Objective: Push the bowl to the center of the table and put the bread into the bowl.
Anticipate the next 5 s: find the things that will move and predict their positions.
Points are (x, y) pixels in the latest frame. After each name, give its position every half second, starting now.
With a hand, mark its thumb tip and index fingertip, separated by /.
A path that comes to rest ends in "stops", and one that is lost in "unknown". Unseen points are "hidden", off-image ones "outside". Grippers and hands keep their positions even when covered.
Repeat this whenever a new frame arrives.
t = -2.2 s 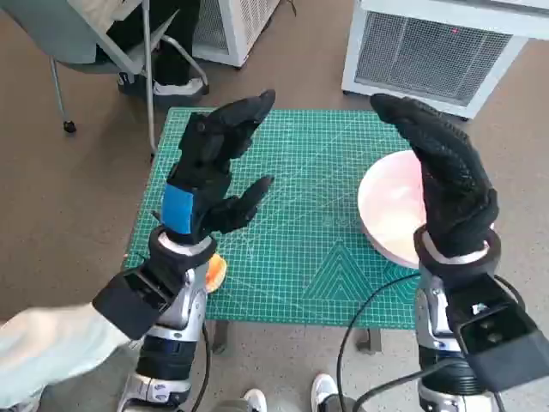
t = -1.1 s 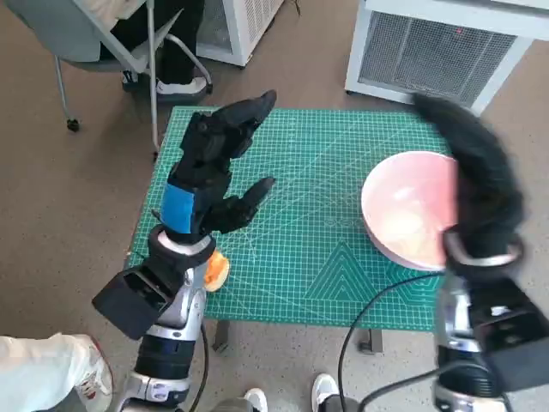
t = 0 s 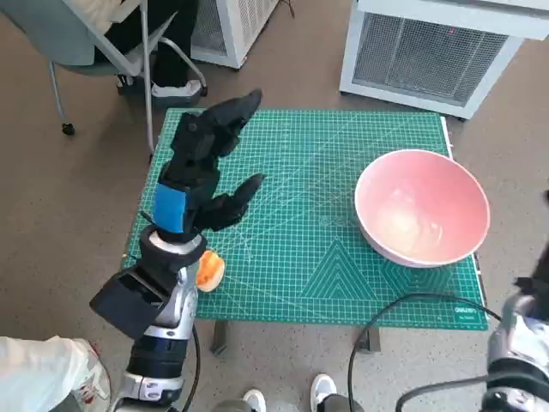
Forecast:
pink bowl: (422, 208) (419, 208) (395, 204) (362, 200) (336, 197) stops
oblong striped bread: (192, 263) (192, 263) (192, 263) (192, 263) (192, 263) (192, 263) (192, 263) (192, 263) (192, 263) (192, 263) (201, 247)
left: (263, 175)/(260, 91) (256, 173)/(250, 91) (247, 176)/(239, 97) (234, 181)/(223, 103) (217, 183)/(201, 107) (185, 185)/(169, 112) (155, 210)/(158, 140) (156, 261)/(193, 199) (161, 281)/(207, 224) (175, 286)/(218, 237) (195, 271)/(232, 228)
right: (547, 197)/(547, 194) (540, 181)/(515, 169) (508, 166)/(472, 155) (469, 142)/(435, 135) (439, 119)/(405, 115) (445, 97)/(402, 87) (469, 80)/(404, 43) (434, 116)/(381, 65) (432, 133)/(378, 78) (431, 140)/(377, 82) (433, 145)/(378, 85)

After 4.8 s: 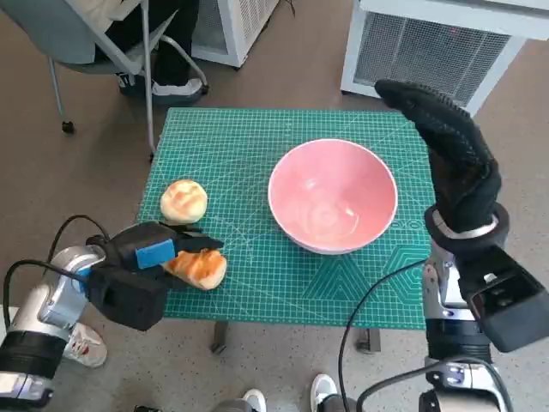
oblong striped bread: (192, 263) (214, 224) (236, 185) (281, 144) (327, 169) (326, 200) (332, 194) (329, 206) stops
left: (186, 286)/(224, 245) (209, 249)/(244, 203) (231, 212)/(265, 162) (274, 173)/(312, 117) (316, 192)/(359, 153) (313, 217)/(352, 180) (302, 207)/(351, 147) (222, 185)/(263, 114) (173, 188)/(205, 120) (161, 207)/(187, 147) (168, 210)/(196, 163)
right: (431, 144)/(377, 85) (435, 146)/(381, 86) (438, 148)/(386, 87) (441, 149)/(390, 87) (444, 154)/(394, 91) (448, 159)/(398, 97) (451, 162)/(403, 100) (450, 163)/(402, 102) (444, 162)/(397, 102) (438, 160)/(390, 101) (438, 159)/(389, 101)

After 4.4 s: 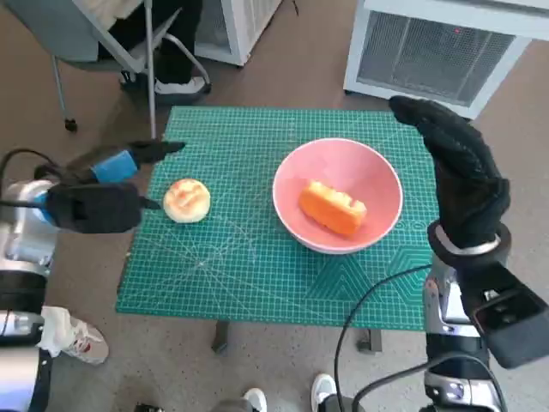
round bread bun: (184, 201) (185, 201) (186, 201) (186, 201) (213, 147) (268, 153) (330, 174) (337, 180) (331, 183) (331, 186) (334, 187)
left: (160, 206)/(185, 144) (166, 209)/(194, 160) (173, 213)/(204, 175) (180, 216)/(213, 191) (213, 169)/(238, 135) (267, 176)/(295, 143) (325, 197)/(360, 168) (341, 190)/(365, 143) (345, 176)/(356, 107) (330, 165)/(334, 85) (302, 157)/(304, 75)
right: (438, 160)/(390, 101) (438, 159)/(389, 101) (438, 158)/(389, 101) (437, 158)/(388, 100) (438, 158)/(388, 100) (440, 159)/(390, 102) (442, 161)/(392, 104) (445, 162)/(396, 104) (448, 163)/(400, 105) (450, 154)/(403, 93) (451, 139)/(404, 75)

